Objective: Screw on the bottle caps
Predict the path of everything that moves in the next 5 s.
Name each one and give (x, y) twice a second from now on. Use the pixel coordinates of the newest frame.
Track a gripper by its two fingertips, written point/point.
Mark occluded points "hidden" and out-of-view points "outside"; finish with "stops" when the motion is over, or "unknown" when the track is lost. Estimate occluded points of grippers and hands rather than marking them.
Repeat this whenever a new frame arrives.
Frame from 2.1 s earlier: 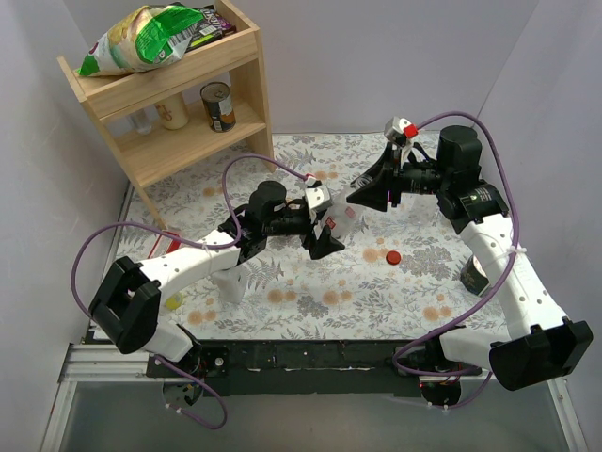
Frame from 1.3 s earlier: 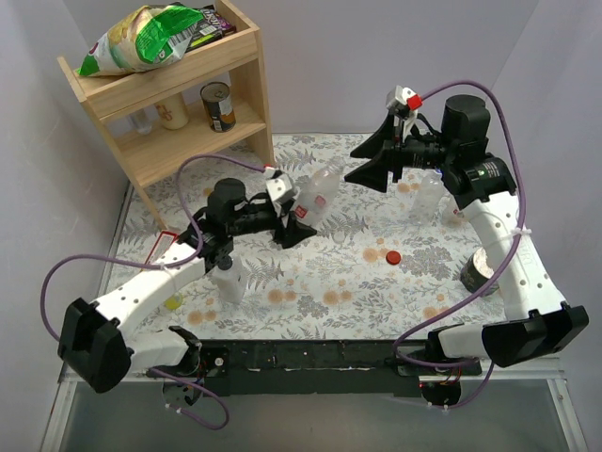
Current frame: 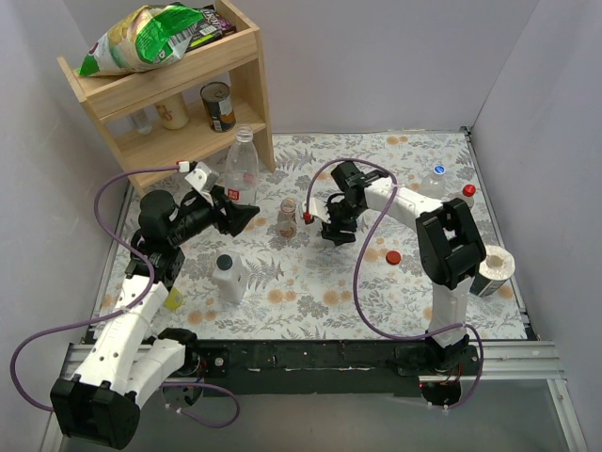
clear plastic bottle with red label: (242, 170) (242, 170) (248, 178) (291, 235) (302, 258) (305, 264) (305, 264) (303, 251) (301, 251) (305, 256) (306, 279)
translucent white cap: hidden hidden hidden (352, 211) (338, 234) (334, 246) (332, 250) (325, 237) hidden hidden (330, 270)
robot's left gripper: (243, 194)/(258, 206) (243, 194)/(258, 206) (249, 199)/(261, 213) (291, 253)/(293, 271) (297, 265)/(297, 286) (298, 269)/(299, 289) (296, 265)/(298, 286) (292, 251)/(299, 271) (285, 256)/(295, 274) (291, 264)/(299, 282) (295, 285)/(297, 305)
robot's right gripper: (337, 244)/(333, 226) (340, 245)/(337, 231) (340, 243)/(338, 234) (349, 216)/(349, 203) (336, 247)/(332, 233) (332, 254)/(327, 241) (334, 258)/(328, 246) (323, 242)/(322, 230) (319, 237)/(324, 228) (319, 237)/(327, 218) (348, 267)/(339, 234)

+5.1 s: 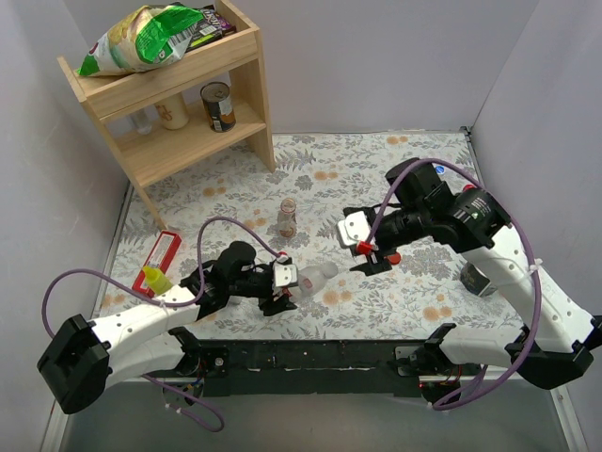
clear plastic bottle with red label: (307, 282) (307, 282) (306, 280) (303, 260) (302, 245) (305, 247) (308, 252) (307, 250) (308, 248) (331, 234) (353, 220)
translucent white cap: (330, 270) (331, 271) (330, 270) hidden hidden (332, 232) (335, 237) (333, 233) (330, 230) hidden hidden
robot's left gripper: (295, 285)/(297, 306) (296, 284)/(297, 304) (296, 282)/(297, 303) (284, 255)/(291, 274) (272, 244)/(280, 263) (289, 255)/(295, 275) (295, 257)/(299, 278) (294, 256)/(299, 276) (294, 255)/(300, 275) (282, 232)/(302, 261) (275, 224)/(297, 253)
robot's right gripper: (349, 268)/(338, 236) (342, 280)/(326, 256) (334, 277)/(325, 265) (328, 253)/(324, 241) (322, 238)/(324, 231) (346, 250)/(340, 222) (333, 248)/(328, 228) (330, 245)/(326, 223) (325, 238)/(324, 224) (324, 210)/(326, 200) (357, 200)/(360, 189)

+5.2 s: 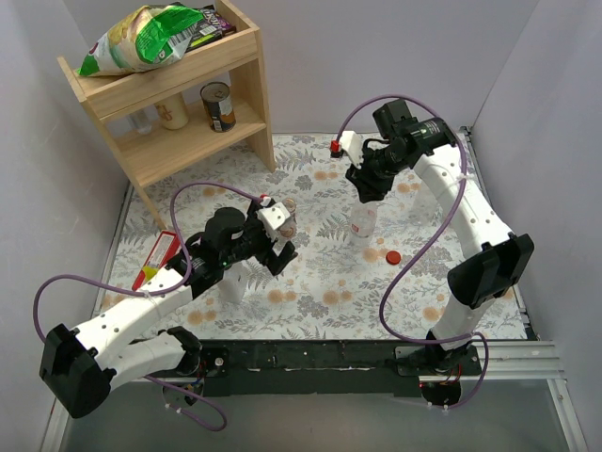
robot's left gripper: (276, 224)/(297, 253) (276, 224)/(297, 252) (275, 226)/(296, 254) (275, 227)/(295, 255) (231, 178)/(263, 192) (195, 166)/(230, 173) (200, 173)/(234, 180) (227, 194)/(254, 210) (273, 222)/(287, 246) (285, 222)/(292, 245) (289, 229)/(294, 249)
robot's right gripper: (362, 200)/(365, 190) (364, 198)/(368, 188) (365, 197)/(372, 184) (364, 198)/(376, 177) (308, 195)/(317, 165) (286, 211)/(295, 187) (282, 212)/(289, 192) (286, 211)/(289, 200) (283, 197)/(284, 183) (284, 211)/(284, 198) (279, 218)/(278, 205)

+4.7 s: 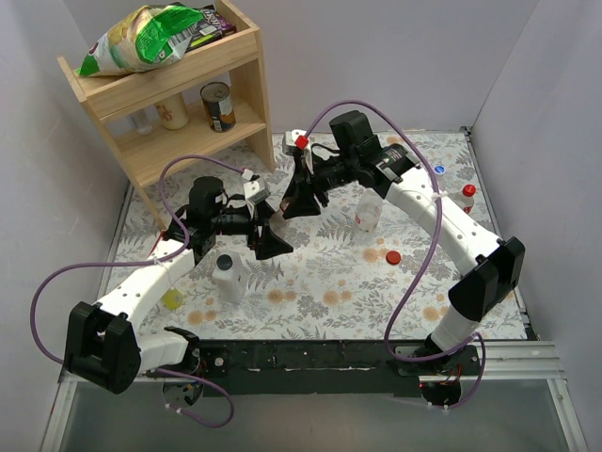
small wide-mouth glass bottle: (277, 219) (277, 221) (277, 225) (277, 226) (276, 221) (276, 217) (276, 216) (279, 223) (296, 250) stops
red cap: (393, 257) (393, 257) (393, 257) (393, 257) (393, 257) (393, 257) (393, 254) (387, 252) (340, 236) (318, 236) (315, 237)
robot's left gripper: (287, 224)/(294, 248) (290, 230)/(294, 249) (288, 235)/(292, 254) (283, 234)/(290, 251) (276, 229)/(285, 246) (275, 228)/(285, 244) (274, 227)/(285, 243) (281, 232)/(288, 251) (304, 252)/(304, 276) stops
robot's right gripper: (282, 215)/(282, 202) (279, 218)/(279, 204) (317, 205)/(320, 175) (395, 270)/(398, 251) (396, 265)/(400, 245) (392, 261)/(397, 244) (392, 259)/(395, 248) (395, 256)/(398, 243) (337, 239)/(334, 221) (318, 245)/(314, 228) (314, 246)/(310, 229)

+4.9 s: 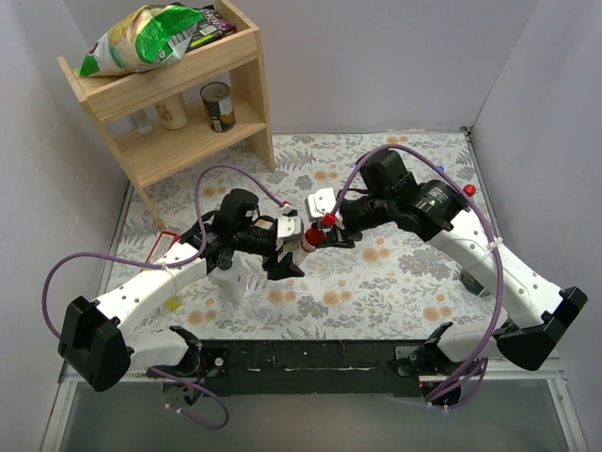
small wide-mouth glass bottle: (300, 251) (298, 254) (298, 254) (300, 252) (298, 250) (297, 249) (294, 246) (293, 238) (294, 245) (297, 263) (300, 261)
red cap: (315, 236) (313, 239) (313, 240) (314, 238) (313, 238) (313, 238) (309, 235) (308, 227) (309, 235) (311, 253) (314, 252)
robot's left gripper: (305, 249)/(305, 273) (303, 251)/(303, 275) (303, 251)/(304, 276) (304, 249)/(306, 273) (303, 247)/(304, 272) (302, 244)/(304, 269) (296, 237)/(301, 262) (289, 231)/(297, 254) (292, 242)/(300, 265) (298, 264)/(301, 287) (305, 257)/(305, 281)
robot's right gripper: (315, 245)/(311, 228) (312, 249)/(307, 232) (313, 250)/(307, 234) (315, 247)/(310, 230) (315, 252)/(309, 235) (317, 249)/(313, 232) (308, 243)/(307, 226) (306, 233)/(310, 222) (307, 239)/(315, 222) (333, 253)/(330, 220) (325, 270)/(312, 240)

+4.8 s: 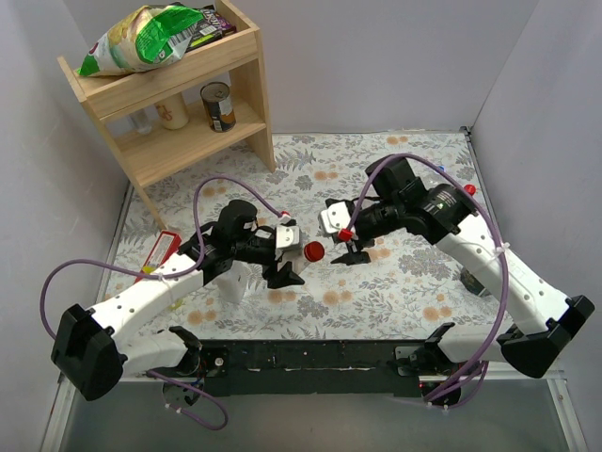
small wide-mouth glass bottle: (300, 261) (300, 262) (299, 243) (291, 232) (291, 232) (293, 236) (293, 236) (294, 233) (299, 225) stops
red cap: (314, 251) (313, 253) (312, 232) (302, 219) (301, 219) (304, 224) (303, 224) (303, 222) hidden (309, 203) (304, 208)
robot's left gripper: (305, 257)/(305, 281) (305, 256)/(305, 281) (303, 243)/(307, 267) (289, 221)/(301, 242) (300, 237)/(304, 257) (301, 242)/(302, 263) (301, 241)/(302, 263) (301, 239)/(302, 261) (299, 224)/(313, 243) (296, 219)/(311, 237) (303, 224)/(311, 245)
robot's right gripper: (330, 262)/(319, 229) (321, 266)/(310, 244) (313, 248)/(308, 232) (305, 222)/(308, 205) (324, 250)/(315, 217) (309, 239)/(304, 211) (302, 235)/(298, 217) (301, 228)/(299, 214) (300, 213)/(304, 202) (301, 208)/(304, 197) (314, 220)/(312, 201)

